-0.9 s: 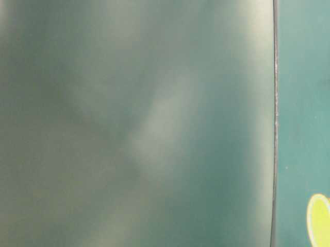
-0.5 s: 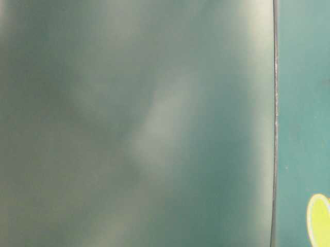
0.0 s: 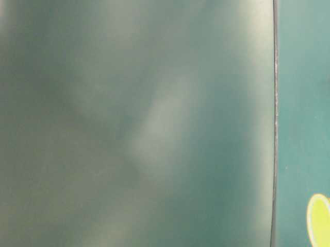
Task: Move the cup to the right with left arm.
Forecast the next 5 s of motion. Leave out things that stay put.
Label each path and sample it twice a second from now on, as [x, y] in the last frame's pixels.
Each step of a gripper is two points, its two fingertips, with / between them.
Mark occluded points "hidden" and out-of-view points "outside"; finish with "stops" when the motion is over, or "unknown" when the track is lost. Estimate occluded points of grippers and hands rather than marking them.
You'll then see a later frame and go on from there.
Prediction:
yellow-orange plastic cup: [324, 223] [324, 223] [324, 223] [324, 223] [325, 220] [325, 217] [324, 209] [323, 204] [315, 186] [297, 137] [286, 71]
black and white robot gripper: outside outside outside outside outside [328, 228]/[329, 246] [326, 201]/[329, 219] [324, 198]/[329, 213] [309, 182]/[329, 185] [288, 133]/[309, 129] [274, 68]/[294, 57]

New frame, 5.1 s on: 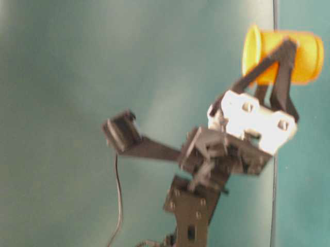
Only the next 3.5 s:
yellow-orange plastic cup: [283, 57] [283, 2] hidden hidden hidden hidden hidden hidden

